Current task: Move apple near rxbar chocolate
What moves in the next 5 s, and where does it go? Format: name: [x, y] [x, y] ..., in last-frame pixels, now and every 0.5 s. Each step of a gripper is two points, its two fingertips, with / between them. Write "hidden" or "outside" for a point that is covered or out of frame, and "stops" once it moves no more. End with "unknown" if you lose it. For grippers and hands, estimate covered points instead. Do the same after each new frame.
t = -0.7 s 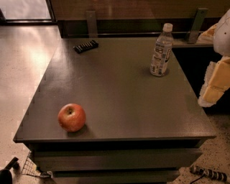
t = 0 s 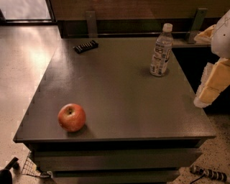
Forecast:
white gripper with yellow fingers: [197, 104]/[195, 38] [176, 109]/[175, 50] [155, 114]/[156, 61] [137, 118]/[139, 68] [123, 119]/[127, 69] [105, 129]/[110, 76] [88, 140]/[92, 83] [72, 145]/[76, 91] [64, 139]/[67, 100] [61, 134]/[64, 105] [62, 130]/[65, 103]

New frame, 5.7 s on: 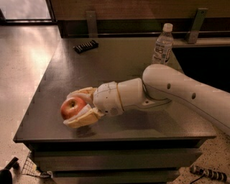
red apple: [74, 110] [88, 84] [96, 67] [100, 57] [100, 57] [97, 54] [92, 49] [88, 45] [93, 46] [96, 45] [96, 45]
white gripper with yellow fingers: [65, 123]/[68, 97] [77, 92]/[86, 73] [84, 72]/[97, 58] [87, 59]/[103, 49] [87, 59]/[102, 49] [85, 55]/[101, 46] [80, 50]/[95, 42] [77, 46]/[92, 38] [82, 46]/[97, 40] [85, 45]/[100, 40] [86, 45]/[101, 40]

